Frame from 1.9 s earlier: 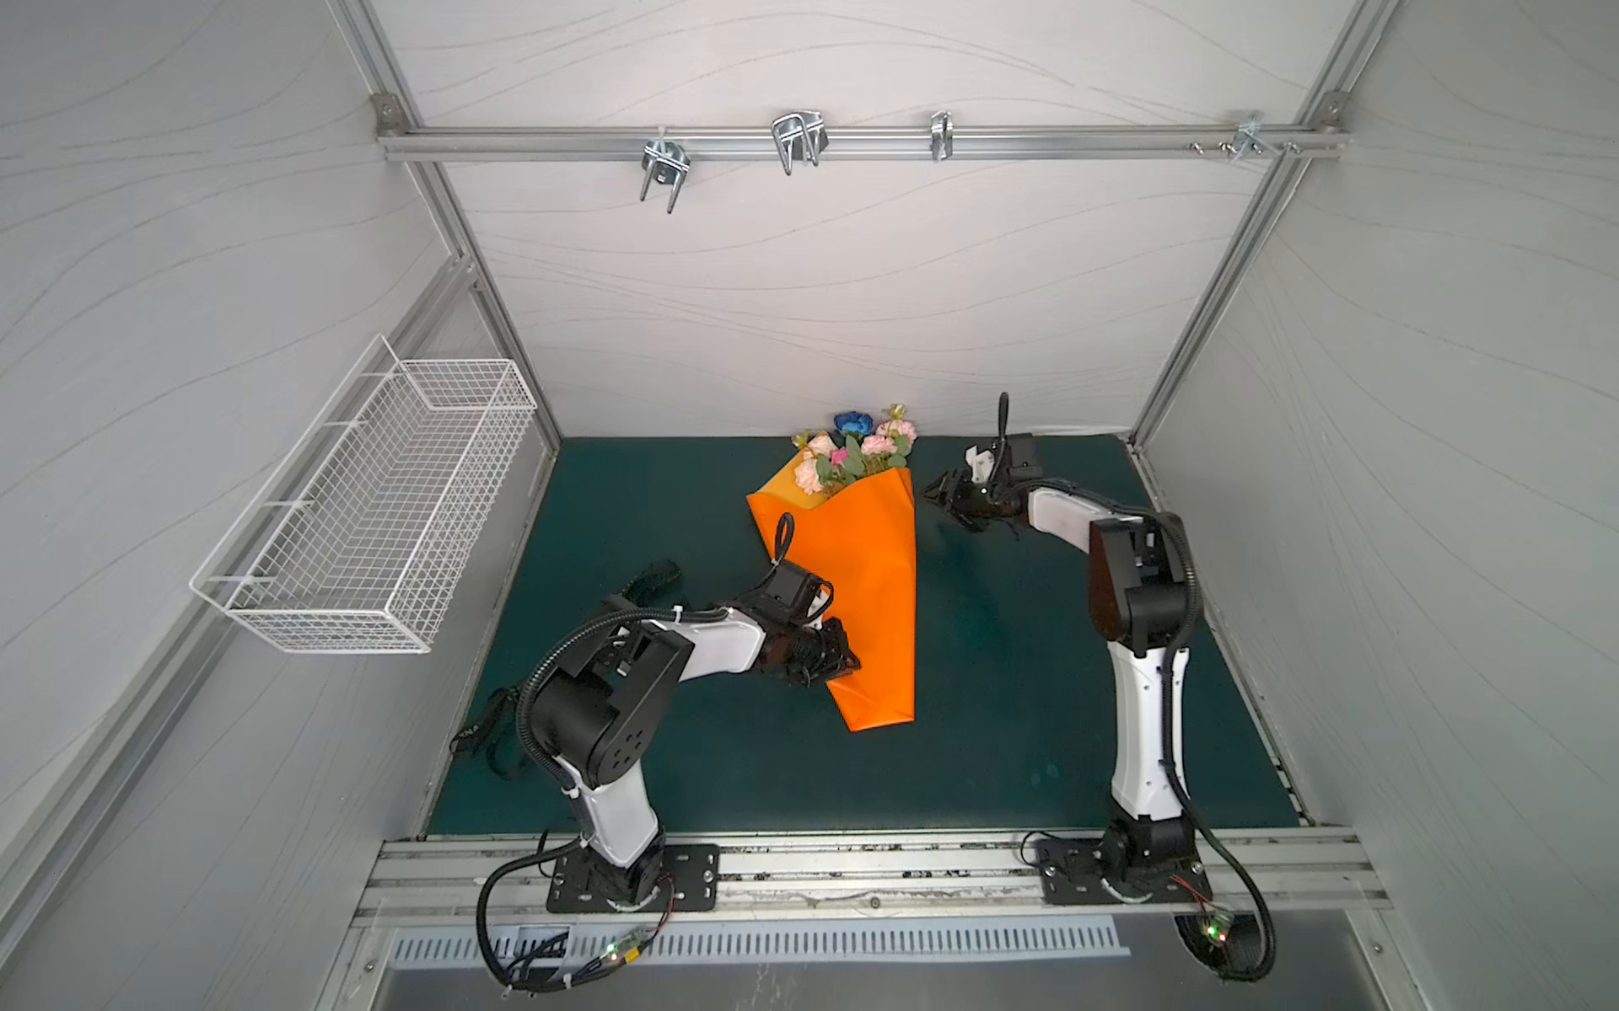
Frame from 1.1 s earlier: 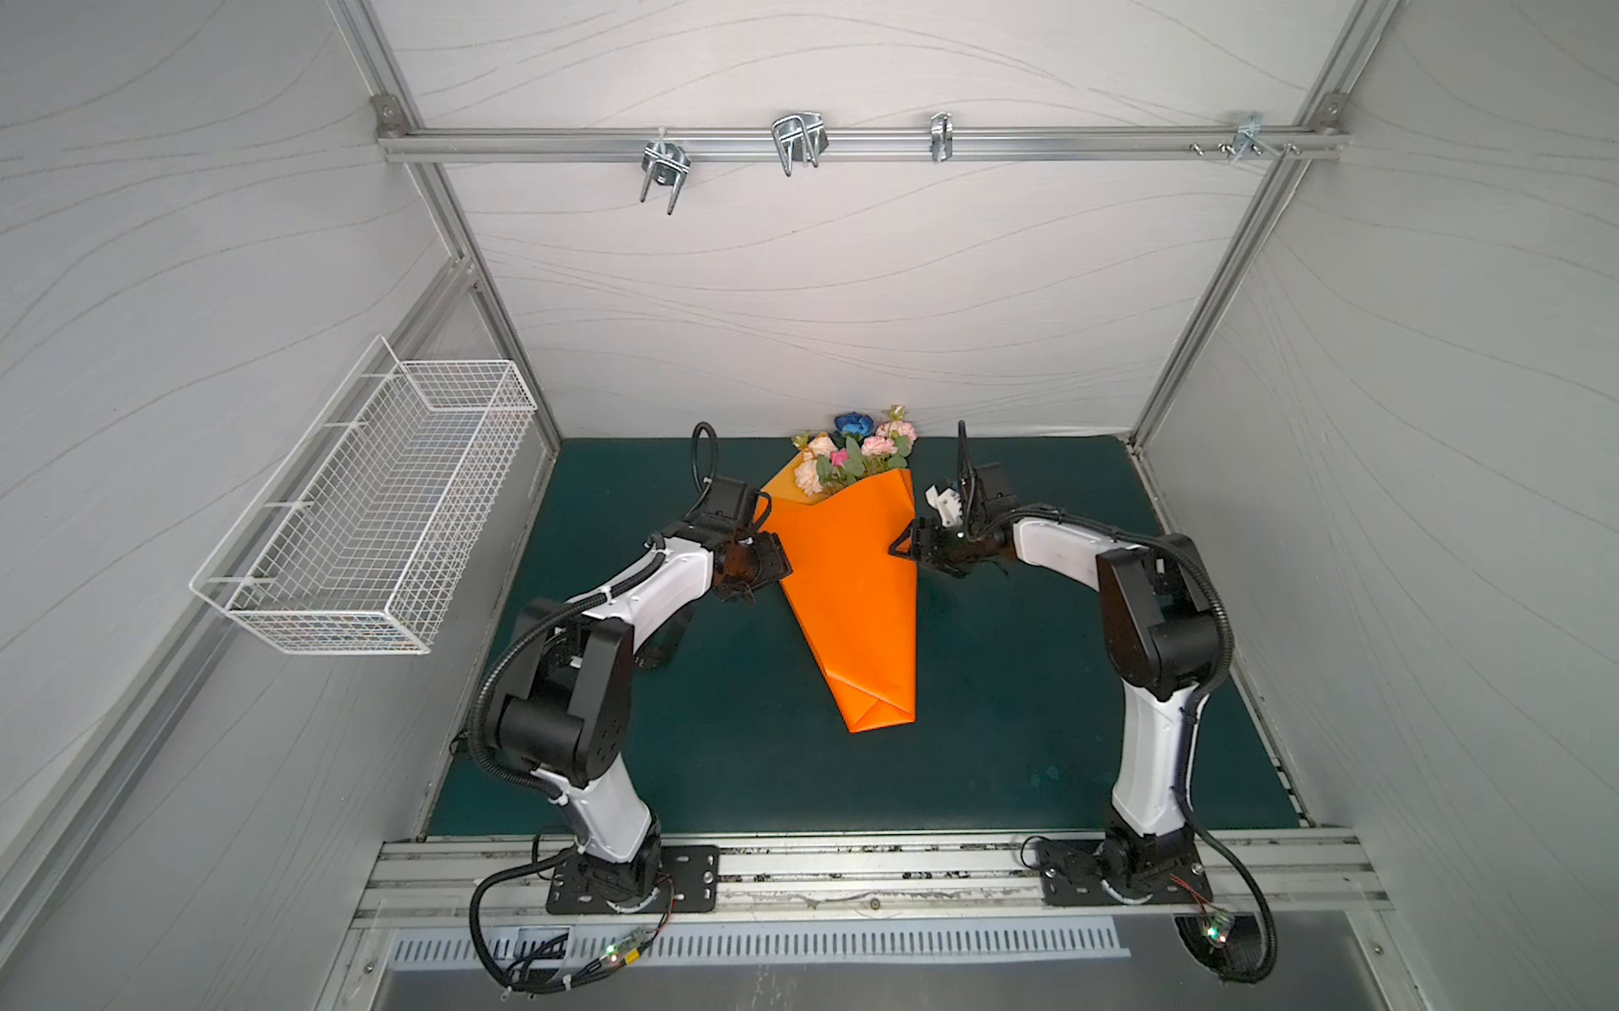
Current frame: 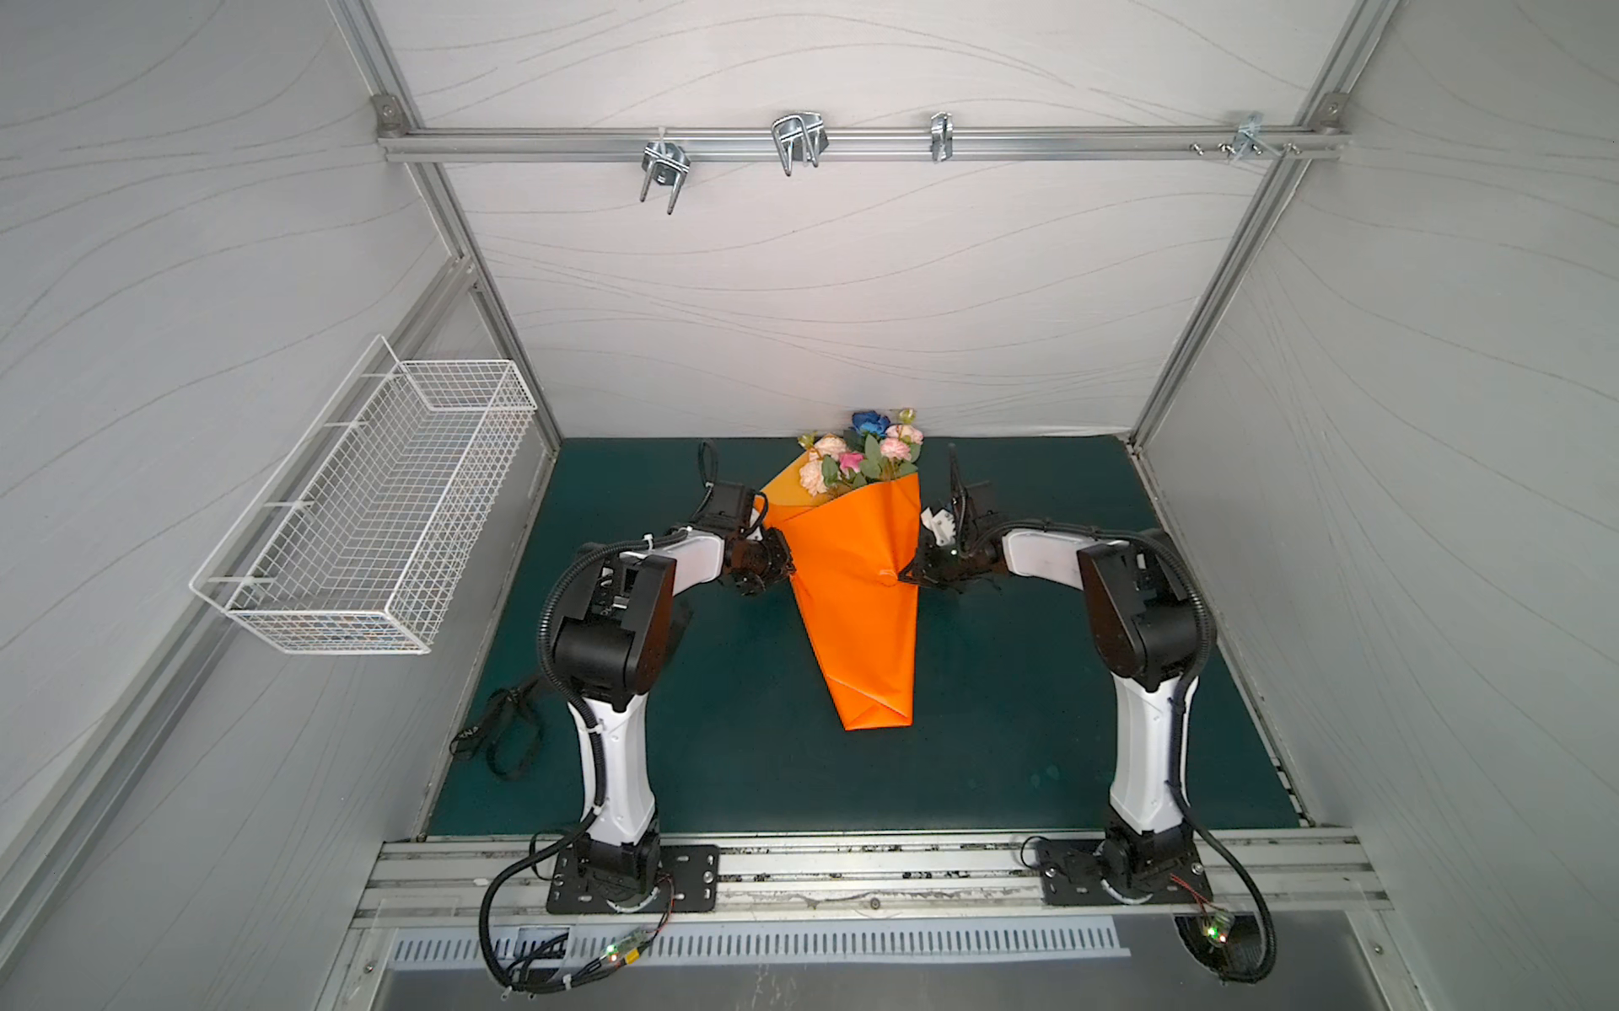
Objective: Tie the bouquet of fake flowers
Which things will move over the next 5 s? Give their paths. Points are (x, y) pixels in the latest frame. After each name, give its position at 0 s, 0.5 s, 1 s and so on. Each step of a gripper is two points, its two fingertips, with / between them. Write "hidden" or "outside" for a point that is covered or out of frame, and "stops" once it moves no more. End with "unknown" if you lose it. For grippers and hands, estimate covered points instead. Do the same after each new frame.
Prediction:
orange-wrapped flower bouquet: (853, 559) (949, 576) (1005, 581) stops
black ribbon: (567, 672) (567, 672) (567, 672) (567, 672) (567, 672) (567, 672) (567, 672) (615, 664) (671, 664) stops
robot's left gripper: (796, 569)/(796, 569) (886, 595)/(886, 595) (949, 579)/(952, 577) (882, 547)/(906, 532) (682, 563)/(721, 558) (668, 610)/(703, 607) (690, 613)/(691, 613) (851, 568)/(851, 567) (957, 569)/(958, 569) (980, 559)/(981, 559) (911, 562)/(935, 548)
robot's right gripper: (899, 577)/(900, 578) (996, 593)/(998, 594) (1056, 600)/(1062, 605) (1061, 574)/(1096, 599) (1084, 549)/(1137, 583) (1093, 541)/(1148, 575) (1095, 545)/(1150, 578) (1097, 544)/(1153, 577) (1028, 586)/(1073, 597) (909, 660)/(958, 641) (943, 585)/(944, 585)

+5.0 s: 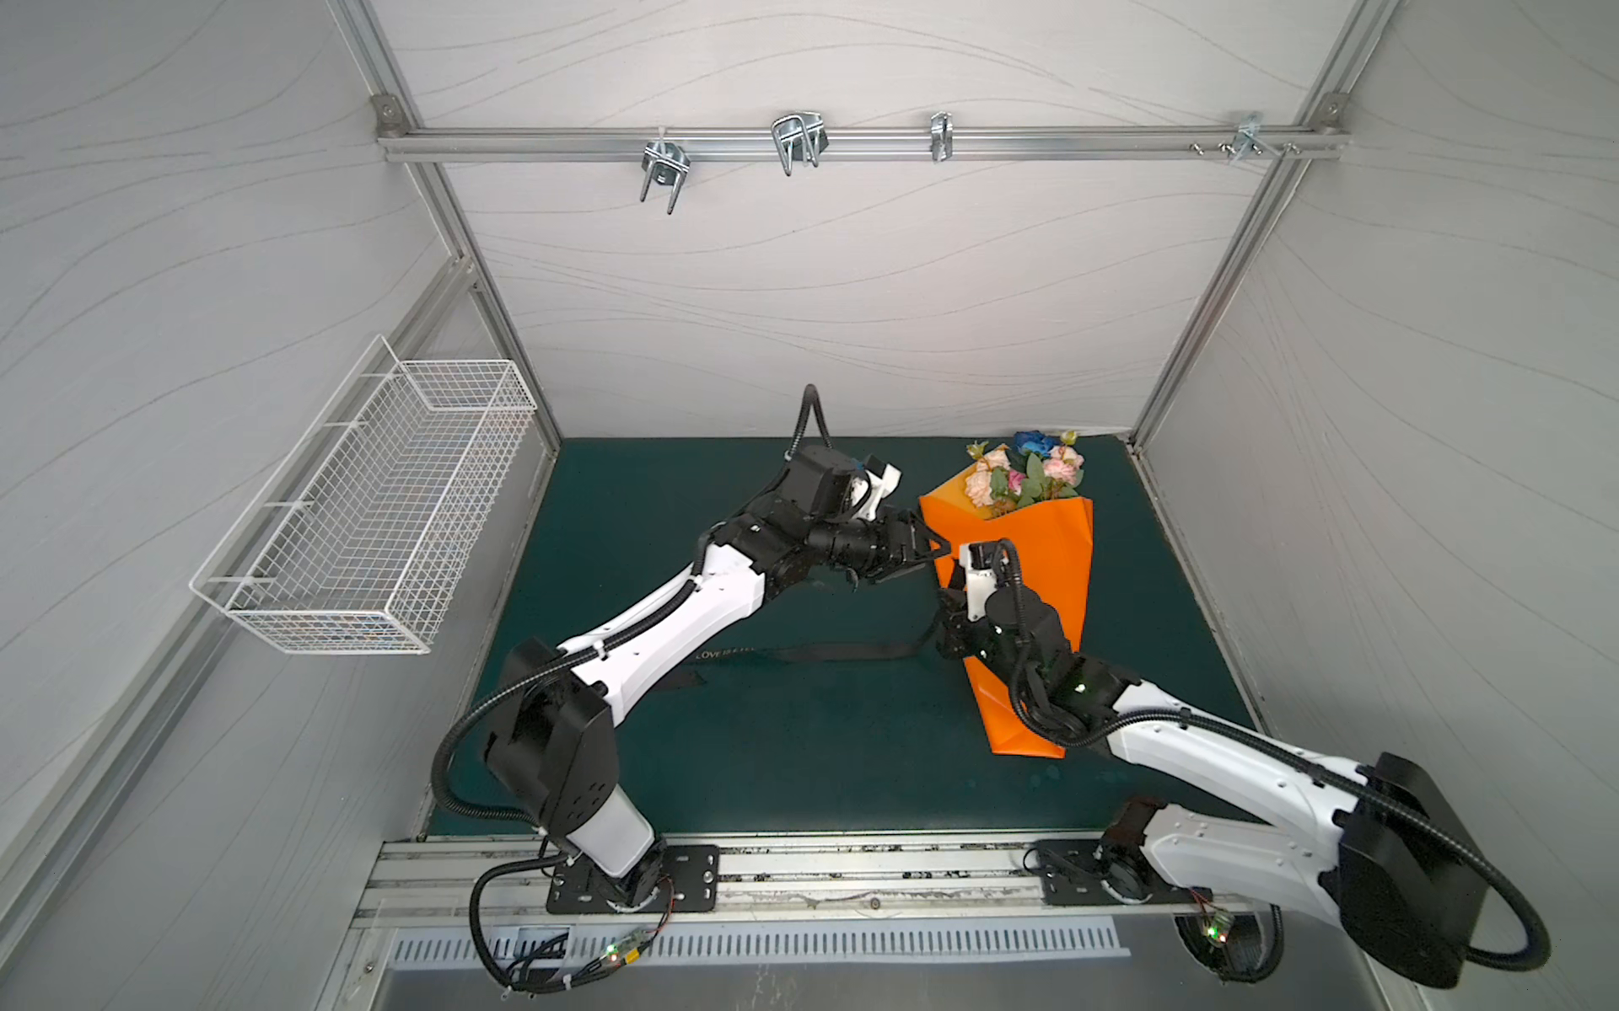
robot's left gripper: (923, 559)/(946, 546) (717, 673)/(749, 659) (669, 693)/(710, 676) (682, 685)/(688, 682) (611, 689)/(611, 689) (514, 641)/(550, 611) (693, 587)/(733, 566) (926, 590)/(960, 585) (936, 617)/(960, 614) (958, 619)/(959, 619) (962, 621)/(963, 621)
robot's right gripper: (939, 592)/(941, 592) (953, 557)/(954, 557) (946, 580)/(948, 580) (956, 574)/(960, 573) (967, 579)/(969, 579) (976, 603)/(990, 602) (1038, 592)/(1081, 605) (1051, 591)/(1103, 624) (1021, 587)/(1073, 612) (1015, 599)/(1071, 619) (1015, 607)/(1065, 634)

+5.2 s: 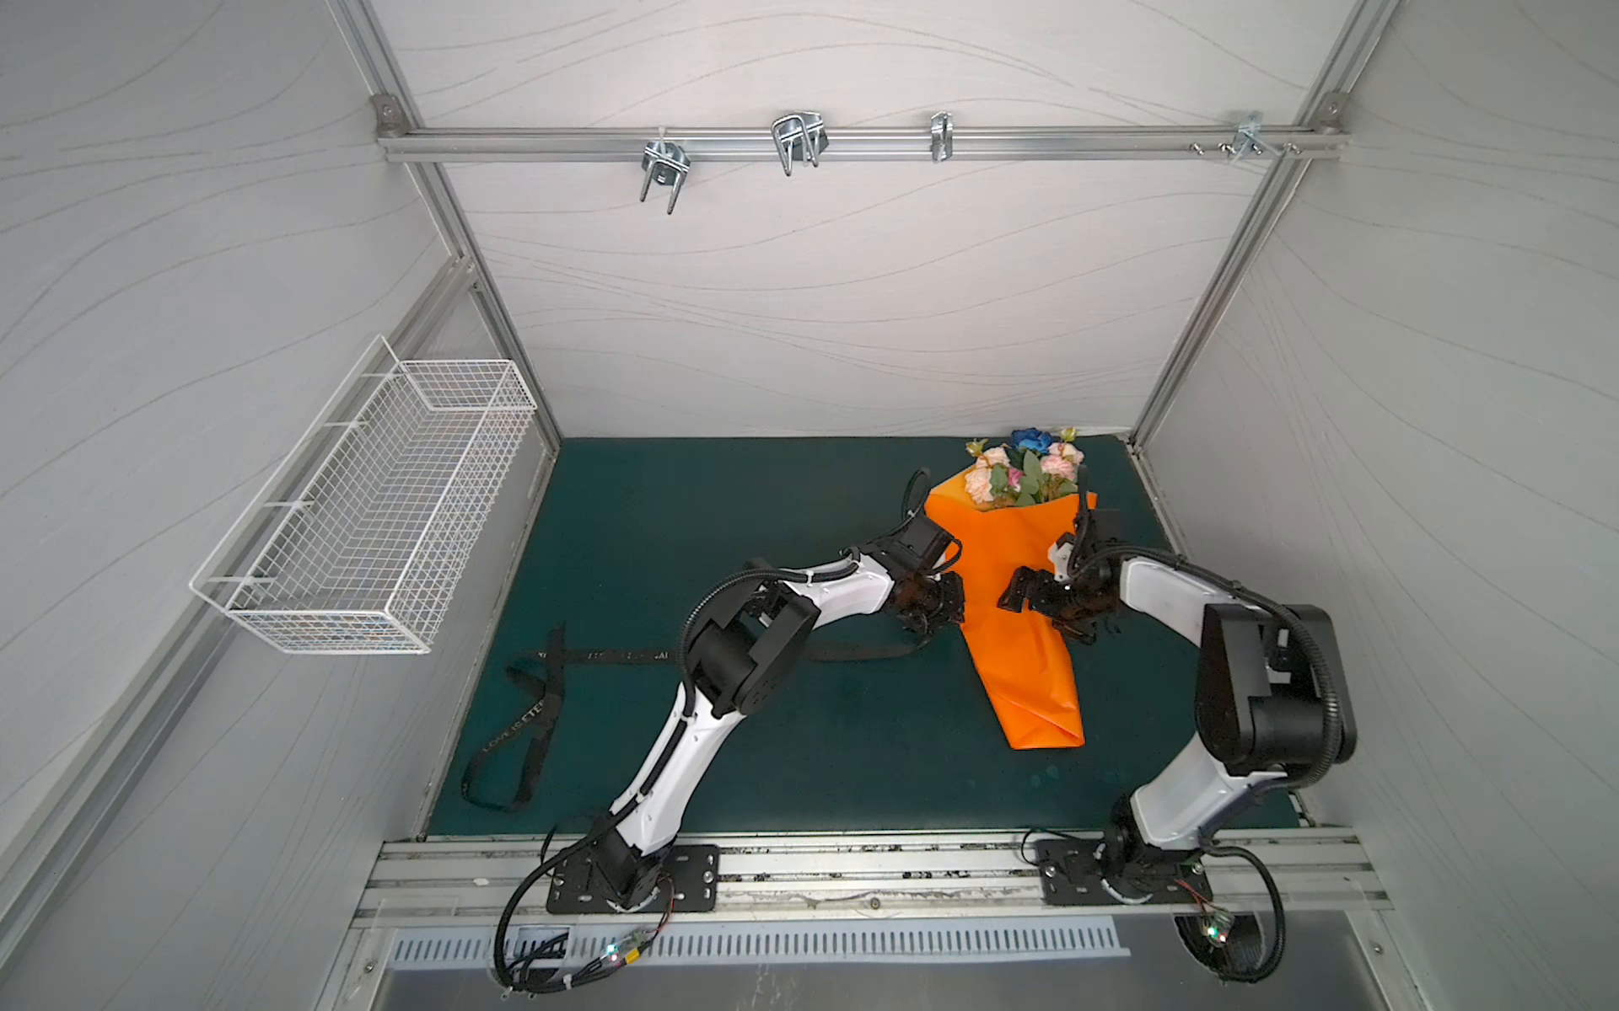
orange-wrapped flower bouquet: (1017, 574) (1009, 566) (997, 559) (1031, 543) (1074, 497) (1151, 400) (1190, 353) (1109, 420) (952, 517) (890, 573) (865, 600)
black ribbon: (663, 662) (663, 662) (663, 662) (663, 662) (667, 662) (703, 666) (756, 670) (771, 665) stops
robot's left gripper: (965, 622)/(965, 621) (973, 620)/(973, 620) (963, 623)/(972, 620) (916, 574)/(949, 572) (913, 627)/(939, 636) (1013, 621)/(1013, 621) (1107, 608)/(1155, 615) (947, 649)/(1000, 655) (717, 644)/(779, 634) (619, 694)/(690, 673) (612, 690)/(685, 670)
robot's right gripper: (997, 604)/(1047, 628) (970, 611)/(1025, 623) (1000, 618)/(1004, 619) (1025, 609)/(1030, 611) (1061, 566)/(1067, 568) (1134, 471)/(1140, 473) (1152, 447)/(1158, 450) (1095, 493)/(1101, 495) (963, 595)/(970, 595) (898, 642)/(904, 642) (872, 654)/(878, 654)

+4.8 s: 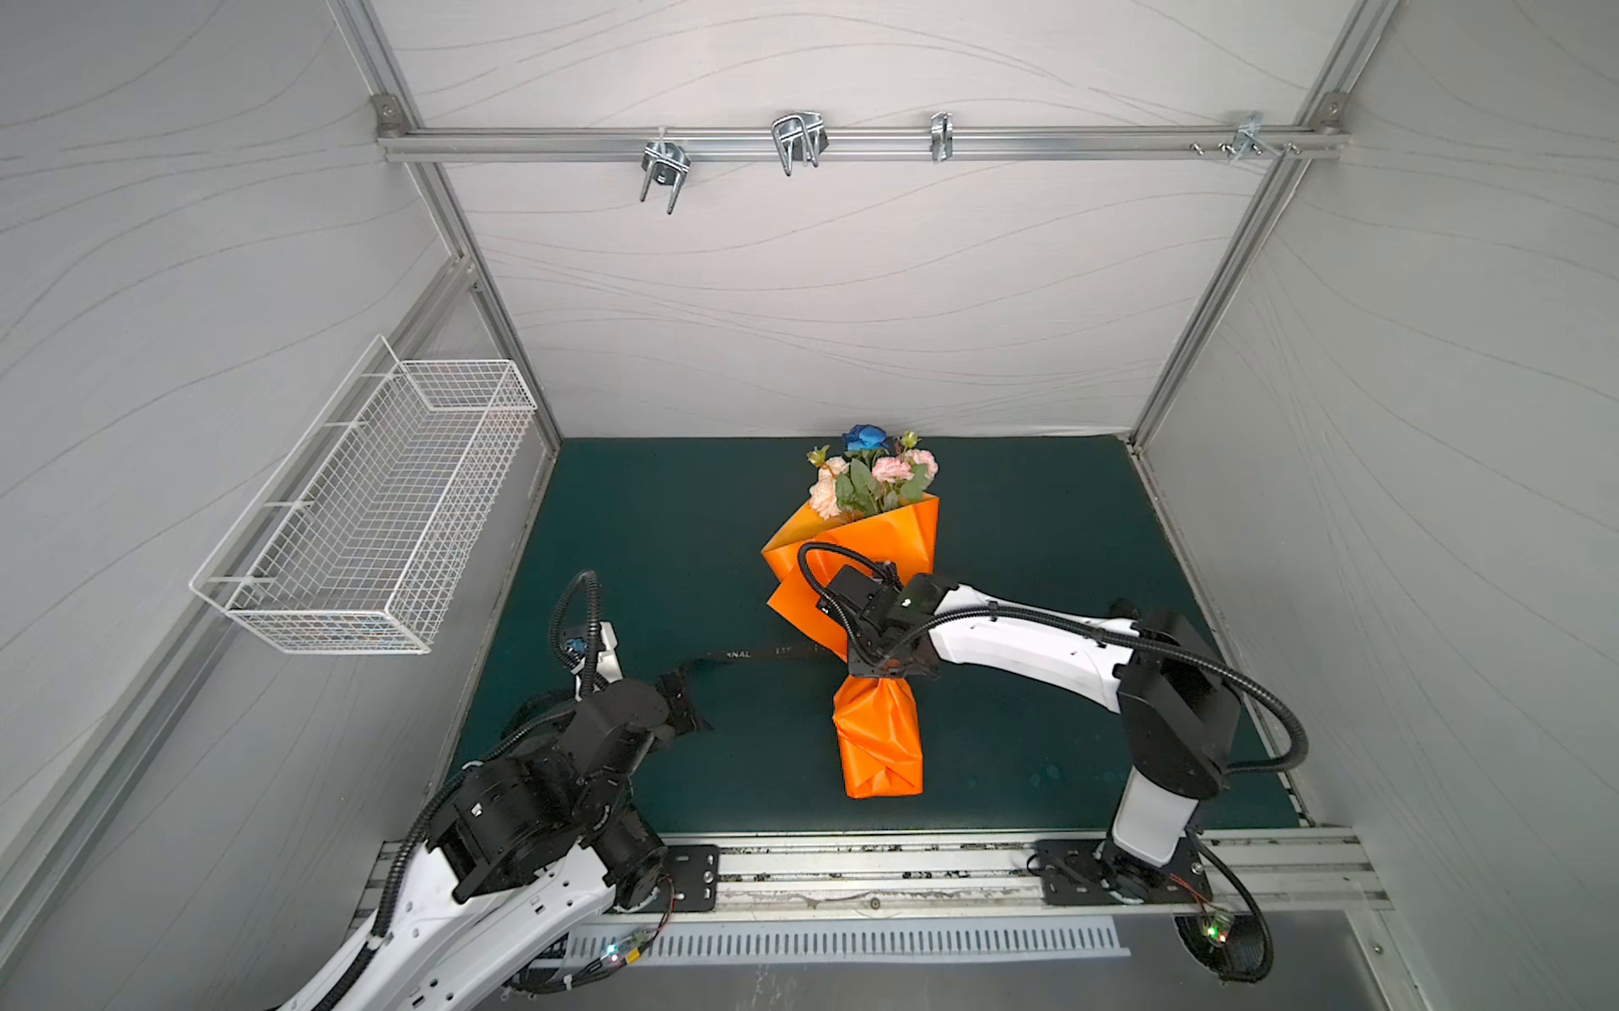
black ribbon: (772, 657) (772, 657) (772, 657) (772, 657) (772, 657) (772, 657) (772, 657) (772, 657) (772, 657) (779, 655) (814, 645)
robot's left gripper: (609, 691)/(681, 669) (619, 688)/(692, 668) (624, 686)/(696, 667) (633, 685)/(706, 666) (654, 705)/(720, 688) (654, 761)/(706, 725) (638, 769)/(676, 721) (639, 760)/(676, 713) (651, 746)/(670, 718) (667, 730)/(667, 730) (684, 593)/(684, 592)
robot's right gripper: (875, 656)/(881, 657) (874, 661)/(880, 661) (878, 647)/(884, 647) (872, 644)/(901, 644) (854, 619)/(912, 619) (873, 611)/(938, 608) (927, 589)/(992, 595) (937, 587)/(1002, 595) (946, 583)/(1009, 595) (990, 569)/(1052, 590) (1096, 593)/(1158, 632)

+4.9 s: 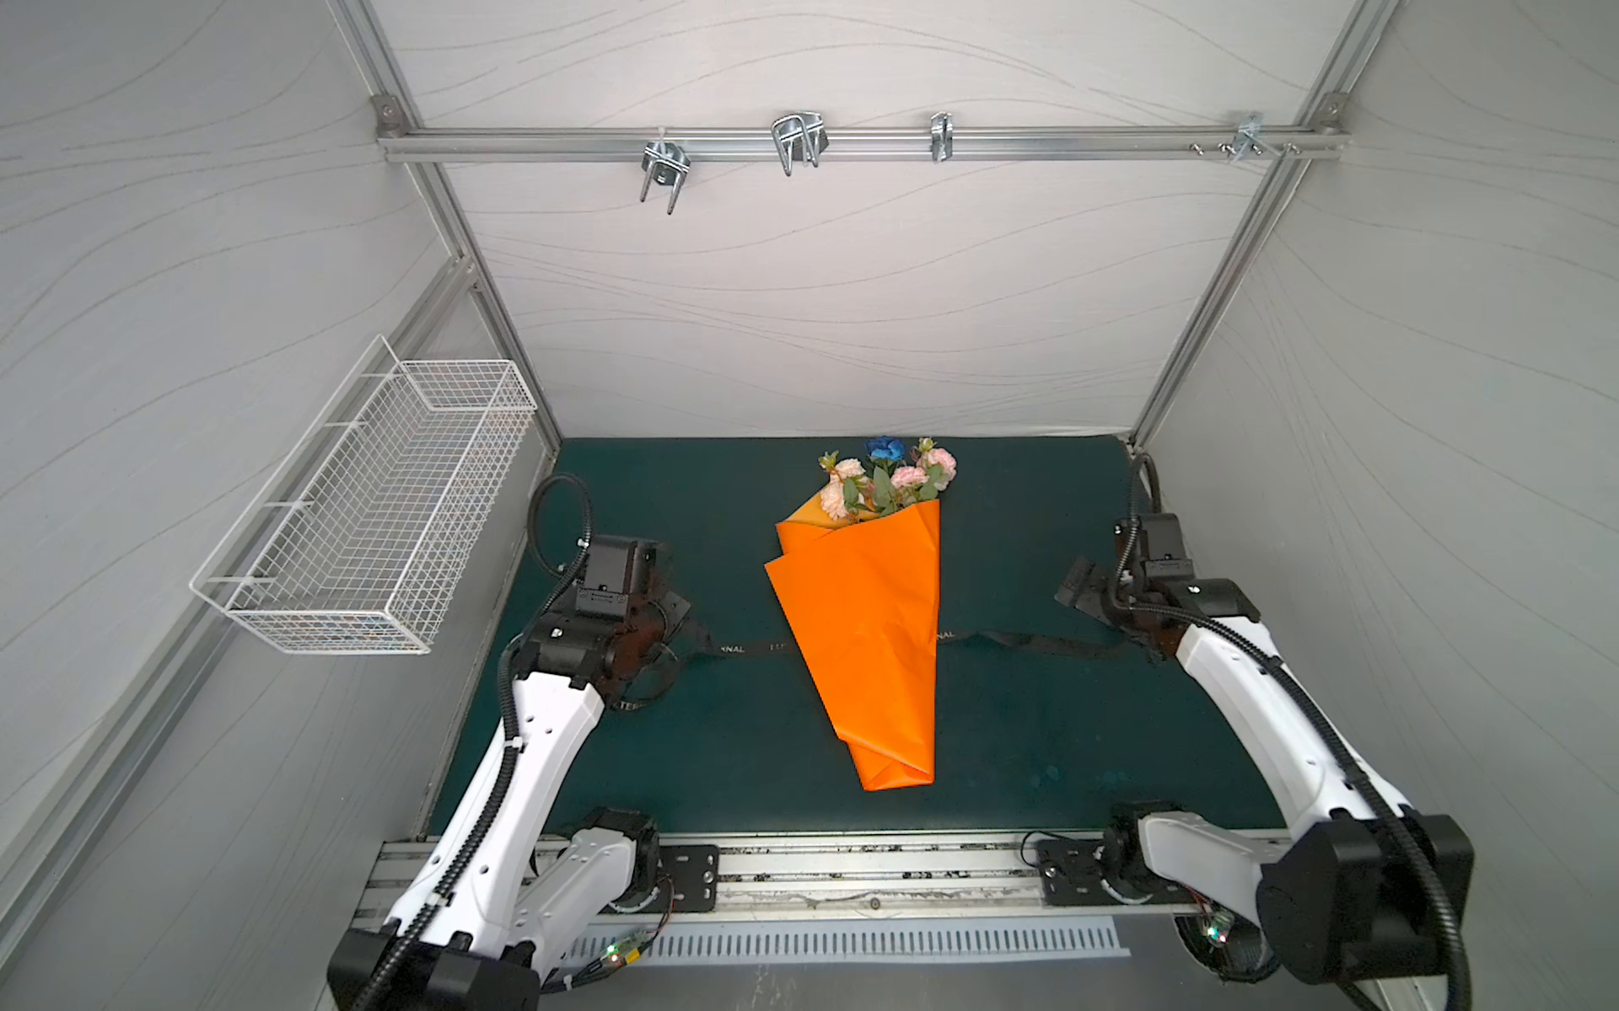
black ribbon: (809, 647) (830, 637) (840, 634) (842, 632) (870, 619) (873, 594) (855, 570) (834, 554) (811, 576) (802, 632) (806, 637)
robot's left gripper: (670, 612)/(670, 611) (729, 538)/(729, 538) (737, 538)/(738, 538) (742, 537)/(742, 537) (730, 519)/(730, 519) (639, 426)/(639, 425) (690, 396)/(690, 396) (737, 396)/(738, 395) (781, 444)/(781, 443) (788, 532)/(788, 531) (796, 547)/(797, 547)
robot's right gripper: (1070, 586)/(1133, 620) (1139, 600)/(1197, 639) (1108, 615)/(1158, 649) (1129, 610)/(1131, 611) (1175, 493)/(1177, 494) (1164, 463)/(1166, 464) (1085, 434)/(1087, 434) (909, 407)/(910, 407) (712, 491)/(713, 490) (717, 620)/(732, 610) (768, 563)/(789, 560)

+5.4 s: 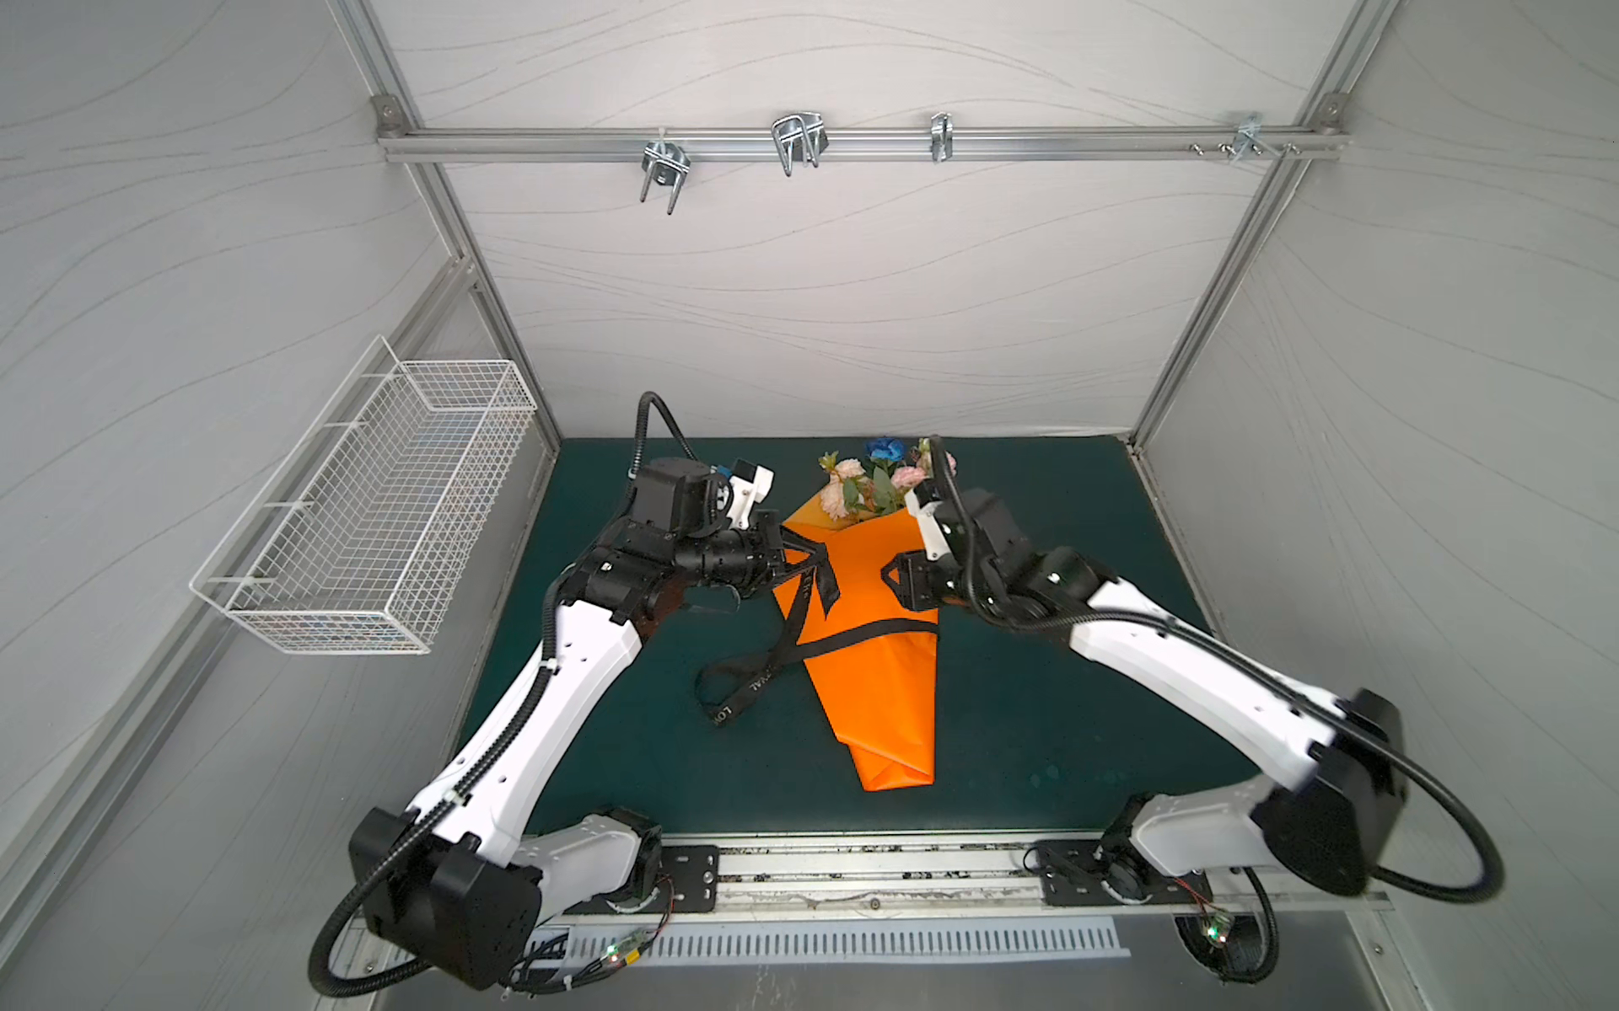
robot's left gripper: (824, 552)/(824, 551) (828, 505)/(828, 505) (821, 505)/(821, 504) (818, 522)/(819, 521) (816, 534)/(816, 533) (810, 543)/(811, 543) (807, 543)/(808, 543) (807, 542)/(807, 542) (807, 538)/(807, 537) (806, 536)/(806, 536) (788, 545)/(788, 545)
robot's right gripper: (881, 576)/(908, 570) (796, 680)/(821, 651) (707, 697)/(723, 662) (705, 702)/(718, 666) (694, 706)/(702, 678) (697, 711)/(701, 698) (702, 701)/(702, 700) (696, 644)/(697, 643) (700, 630)/(702, 627) (711, 599)/(712, 598) (791, 629)/(792, 628)

